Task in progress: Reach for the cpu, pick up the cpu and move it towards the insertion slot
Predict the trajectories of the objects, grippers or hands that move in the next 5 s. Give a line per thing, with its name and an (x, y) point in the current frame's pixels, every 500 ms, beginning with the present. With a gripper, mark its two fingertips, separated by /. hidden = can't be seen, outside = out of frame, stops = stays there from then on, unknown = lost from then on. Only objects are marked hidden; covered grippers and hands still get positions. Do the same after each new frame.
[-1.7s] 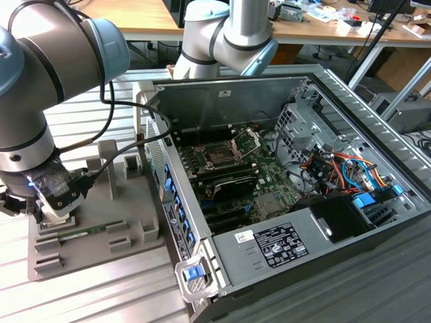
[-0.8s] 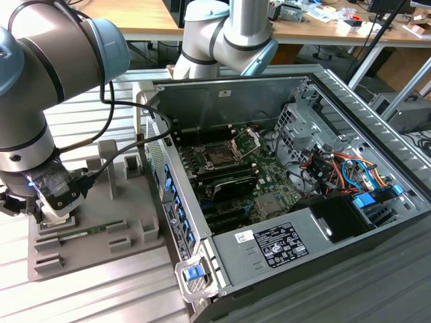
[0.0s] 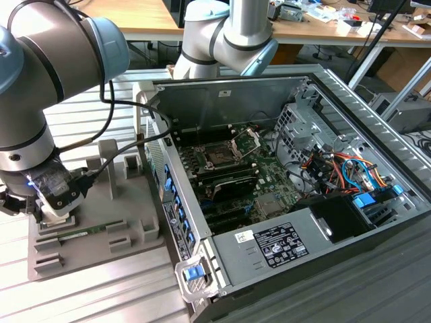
silver square CPU: (55, 215) (55, 214) (55, 213) (55, 212) (54, 211) (54, 210) (53, 209) stops

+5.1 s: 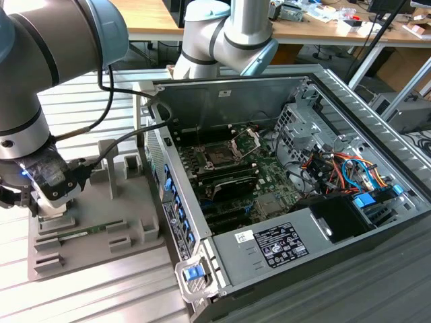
silver square CPU: (52, 206) (51, 205) (51, 204) (50, 203) (50, 202) (49, 201) (48, 200) (48, 199) (47, 198) stops
gripper: (65, 201)/(36, 208) (65, 200)/(35, 207) (64, 199)/(35, 206) (64, 198)/(34, 205) (64, 198)/(34, 205) (63, 197)/(33, 204) (63, 195)/(33, 202) (62, 194)/(32, 201) (62, 193)/(31, 200) stops

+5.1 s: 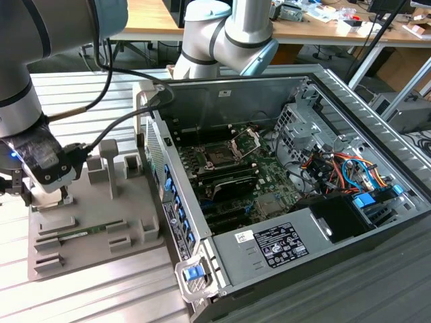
silver square CPU: (46, 195) (46, 194) (45, 192) (44, 192) (43, 190) (43, 189) (42, 187) (41, 186) (41, 185) (40, 183) (39, 181)
gripper: (61, 190)/(30, 197) (60, 189)/(29, 196) (60, 187)/(28, 194) (59, 186)/(27, 193) (59, 185)/(27, 192) (58, 183)/(26, 190) (58, 183)/(25, 189) (57, 181)/(24, 188) (57, 180)/(24, 187) stops

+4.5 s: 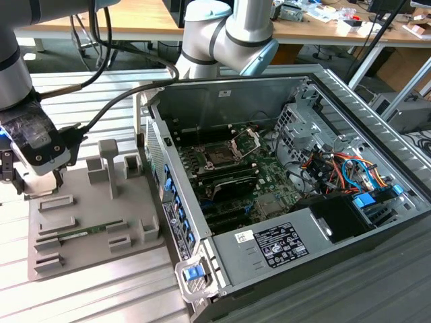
silver square CPU: (40, 183) (39, 181) (37, 179) (36, 177) (35, 175) (35, 174) (34, 172) (33, 170) (32, 169) stops
gripper: (56, 178)/(23, 185) (56, 177)/(22, 184) (55, 175)/(21, 182) (53, 171)/(19, 178) (53, 170)/(18, 177) (52, 168)/(17, 175) (52, 167)/(16, 174) (51, 165)/(15, 172) (51, 164)/(15, 171) stops

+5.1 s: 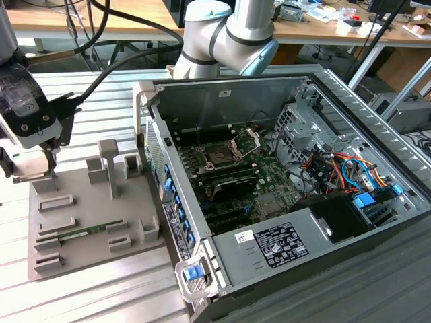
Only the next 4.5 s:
silver square CPU: (30, 166) (29, 164) (28, 162) (28, 161) (27, 159) (26, 158) (25, 156) (24, 154) stops
gripper: (49, 161)/(13, 167) (49, 159)/(12, 166) (48, 158)/(11, 164) (48, 156)/(10, 163) (47, 154)/(9, 161) (46, 152)/(8, 159) (46, 151)/(7, 157) (45, 149)/(6, 156) (44, 147)/(5, 153) (44, 146)/(4, 152)

